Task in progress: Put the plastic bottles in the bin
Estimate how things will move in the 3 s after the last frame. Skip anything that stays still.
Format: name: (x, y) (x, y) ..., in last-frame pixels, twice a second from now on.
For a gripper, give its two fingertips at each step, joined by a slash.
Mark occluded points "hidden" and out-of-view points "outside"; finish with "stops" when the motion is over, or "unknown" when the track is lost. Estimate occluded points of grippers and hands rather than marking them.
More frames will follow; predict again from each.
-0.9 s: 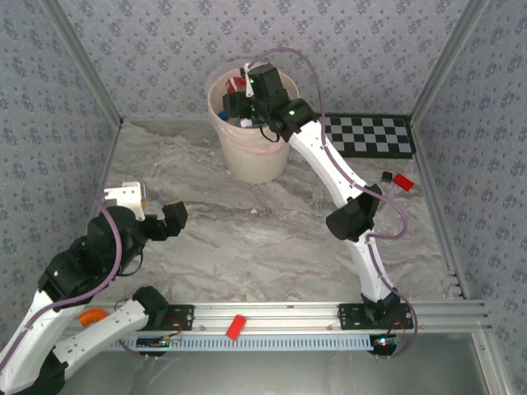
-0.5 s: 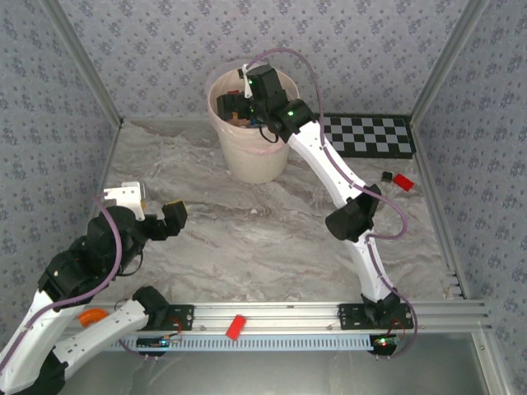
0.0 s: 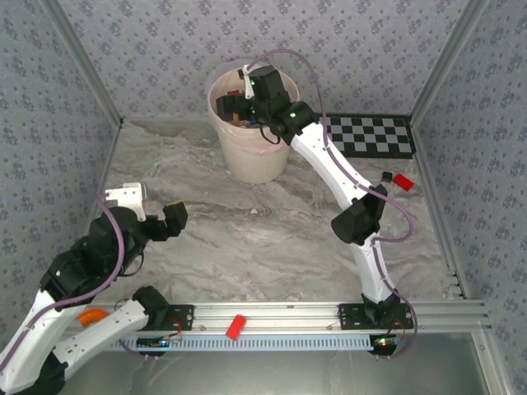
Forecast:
robot's left gripper: (145, 205)/(180, 202) (144, 206)/(179, 203) (144, 206)/(178, 204) (147, 207)/(181, 205) (155, 207)/(190, 204) (130, 210)/(161, 200) (146, 196)/(175, 192)
robot's right gripper: (223, 103)/(253, 98) (212, 104)/(238, 100) (215, 102)/(242, 98) (239, 104)/(269, 97) (311, 155)/(342, 153) (345, 196)/(376, 197) (347, 194)/(376, 194)

